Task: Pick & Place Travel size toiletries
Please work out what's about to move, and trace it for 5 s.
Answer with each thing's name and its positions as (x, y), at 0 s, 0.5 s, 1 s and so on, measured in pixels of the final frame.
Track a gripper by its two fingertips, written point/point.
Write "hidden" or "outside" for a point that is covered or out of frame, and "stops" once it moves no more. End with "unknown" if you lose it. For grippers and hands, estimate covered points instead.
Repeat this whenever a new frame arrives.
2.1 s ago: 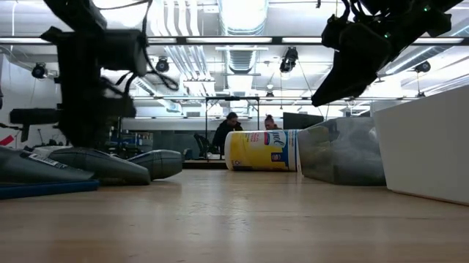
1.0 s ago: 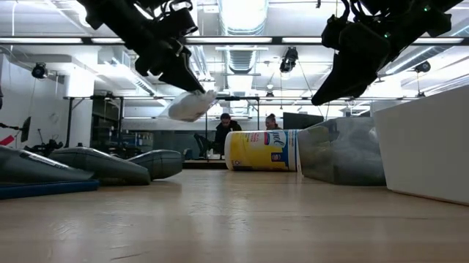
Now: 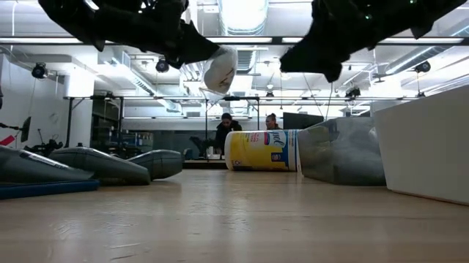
white plastic-wrapped toiletry packet: (220, 72) (221, 72) (224, 75) (230, 78) (255, 72) (298, 72) (317, 88) (335, 104) (350, 119) (350, 131) (352, 143)
robot's left gripper: (224, 52)/(225, 52) (225, 52)/(225, 52) (227, 61)/(227, 60) (226, 62)/(226, 62) (224, 66)/(225, 65) (218, 81)/(219, 79) (217, 83)/(218, 81) (217, 83)/(218, 80) (216, 85)/(216, 83) stops
robot's right gripper: (280, 63)/(282, 70) (236, 68)/(243, 79) (223, 71)/(233, 77) (232, 80)/(233, 80) (259, 70)/(260, 71) (308, 66)/(308, 66) (332, 80)/(333, 81) (352, 108)/(352, 109) (361, 127)/(363, 130) (363, 109)/(364, 116) (342, 78)/(343, 84)

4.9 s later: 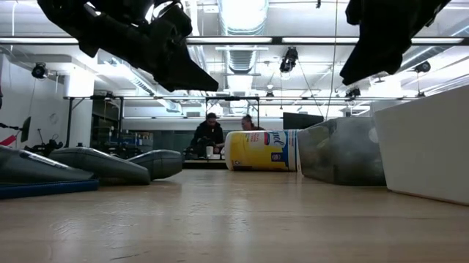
dark gray toiletry bottle: (149, 165) (149, 165) (149, 165) (149, 165) (149, 165) (148, 165) (147, 165) (147, 165) (169, 153) (191, 141) (235, 163)
robot's left gripper: (215, 87)/(216, 85) (215, 84)/(215, 83) (214, 87)/(213, 85) (206, 94)/(204, 92) (153, 132)/(147, 130) (162, 128)/(157, 127) (162, 132)/(159, 132) (152, 155)/(151, 158) (161, 161)/(159, 166) (193, 135)/(188, 132) (243, 157)/(238, 156)
robot's right gripper: (342, 78)/(344, 84) (344, 88)/(345, 91) (348, 55)/(346, 58) (388, 37)/(385, 39) (396, 56)/(387, 61) (398, 62)/(384, 68) (401, 60)/(382, 69) (403, 59)/(380, 69) (403, 59)/(380, 69) (400, 60)/(382, 68) (397, 61)/(385, 67)

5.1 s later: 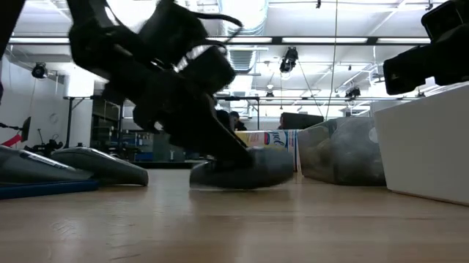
dark gray toiletry bottle: (245, 169) (263, 169) (277, 169) (277, 169) (277, 170) (280, 171) (302, 174) (343, 176) (318, 174) (323, 174) (326, 175)
robot's left gripper: (257, 166)/(250, 167) (295, 108)/(288, 101) (234, 137)/(227, 138) (215, 162)/(213, 166) (219, 178)/(218, 181) (244, 164)/(243, 164) (280, 188)/(279, 189) (303, 185)/(301, 188) (265, 110)/(263, 111) (224, 119)/(222, 119) (211, 132)/(208, 132)
robot's right gripper: (396, 62)/(385, 67) (393, 63)/(388, 65) (394, 63)/(388, 66) (397, 61)/(385, 67) (400, 60)/(383, 68) (402, 59)/(381, 69) (403, 59)/(380, 70) (400, 60)/(382, 69) (398, 62)/(385, 68) (393, 54)/(386, 57) (372, 8)/(369, 12)

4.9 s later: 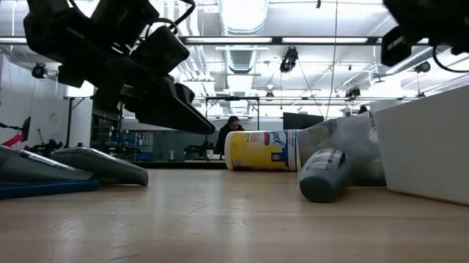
dark gray toiletry bottle: (326, 175) (327, 175) (328, 175) (328, 175) (328, 175) (328, 175) (331, 173) (328, 136) (327, 45) (382, 43) (433, 70)
robot's left gripper: (212, 130)/(209, 131) (207, 133)/(203, 134) (204, 133)/(199, 133) (205, 131)/(200, 130) (205, 130)/(200, 130) (205, 131)/(200, 130) (204, 133)/(199, 133) (203, 134)/(198, 134) stops
robot's right gripper: outside/(381, 3) outside (285, 59)/(278, 63) (305, 107)/(285, 110) (324, 126)/(291, 130) (352, 142)/(305, 148) (363, 184)/(322, 183) (355, 157)/(321, 159) (335, 37)/(308, 55) (387, 34)/(360, 57) outside/(431, 91)

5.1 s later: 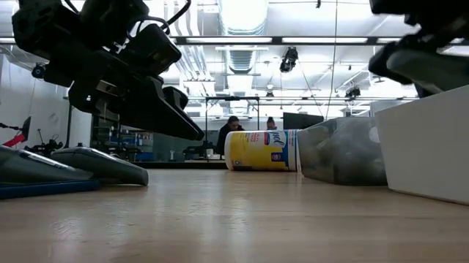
dark gray toiletry bottle: (97, 167) (97, 167) (97, 167) (97, 167) (97, 167) (98, 167) (98, 167) (99, 167) (104, 164) (113, 159) (122, 155)
robot's left gripper: (201, 137)/(197, 137) (201, 137)/(197, 137) (201, 137)/(197, 137) (202, 129)/(197, 129) (186, 116)/(180, 114) (144, 121)/(136, 120) (129, 131)/(114, 129) (111, 169)/(89, 170) (109, 178)/(88, 181) (122, 170)/(108, 176) (123, 169)/(110, 175)
robot's right gripper: outside/(433, 102) outside/(459, 146) outside/(455, 147) outside/(450, 146) outside/(443, 112) (360, 48)/(347, 60) (346, 57)/(336, 66) (340, 54)/(333, 60) (329, 46)/(326, 49) (322, 37)/(317, 41) (319, 46)/(313, 51)

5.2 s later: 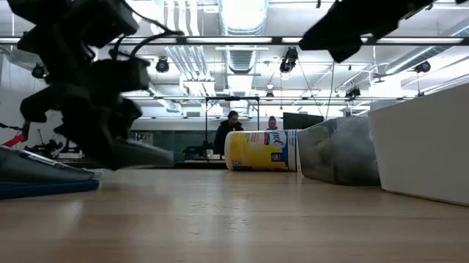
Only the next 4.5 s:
dark gray toiletry bottle: (126, 153) (157, 110) (182, 79) (201, 58) (203, 64) (202, 66) (201, 61) (198, 53) (193, 61) (192, 64)
robot's left gripper: (134, 160)/(120, 165) (167, 118)/(152, 117) (189, 90)/(175, 82) (209, 71)/(202, 70) (210, 71)/(202, 77) (210, 72)/(202, 79) (208, 66)/(202, 77) (203, 58)/(198, 67) (198, 66)/(192, 75) (198, 68)/(193, 77)
robot's right gripper: (304, 44)/(301, 48) (273, 29)/(272, 32) (268, 16)/(267, 26) (230, 34)/(238, 62) (189, 37)/(206, 67) (193, 54)/(207, 76) (194, 55)/(207, 76) (193, 57)/(206, 77) (191, 51)/(205, 76) (189, 48)/(208, 79)

